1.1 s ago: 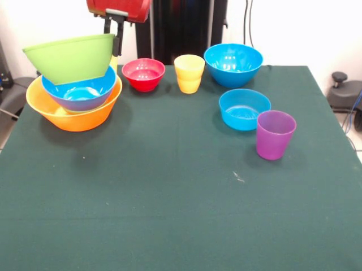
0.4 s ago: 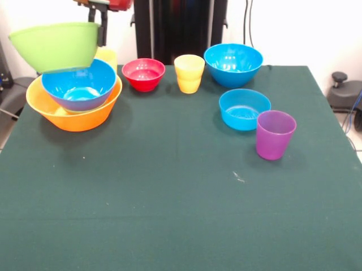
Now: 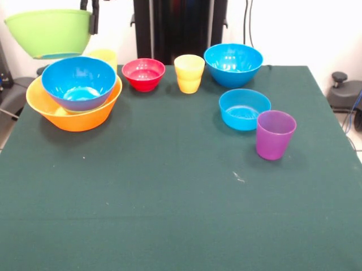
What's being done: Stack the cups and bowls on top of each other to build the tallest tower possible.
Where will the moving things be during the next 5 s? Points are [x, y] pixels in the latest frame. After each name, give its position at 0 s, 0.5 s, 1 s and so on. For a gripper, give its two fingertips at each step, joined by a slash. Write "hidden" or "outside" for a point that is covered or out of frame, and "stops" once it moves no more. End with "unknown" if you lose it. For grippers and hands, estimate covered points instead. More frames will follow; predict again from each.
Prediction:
green bowl: [50, 33] [57, 30] [58, 29] [54, 28] [55, 23] [58, 18] [58, 14] [63, 11] [70, 11] [71, 12] [69, 15]
black two-finger gripper: [85, 33]/[92, 34] [91, 29]/[99, 31] [91, 30]/[99, 31] [87, 29]/[94, 31] [87, 24]/[94, 26] [88, 21]/[95, 23] [87, 18]/[94, 20] [90, 15]/[97, 17] [96, 14]/[103, 15] [97, 14]/[104, 15] [96, 17]/[104, 18]

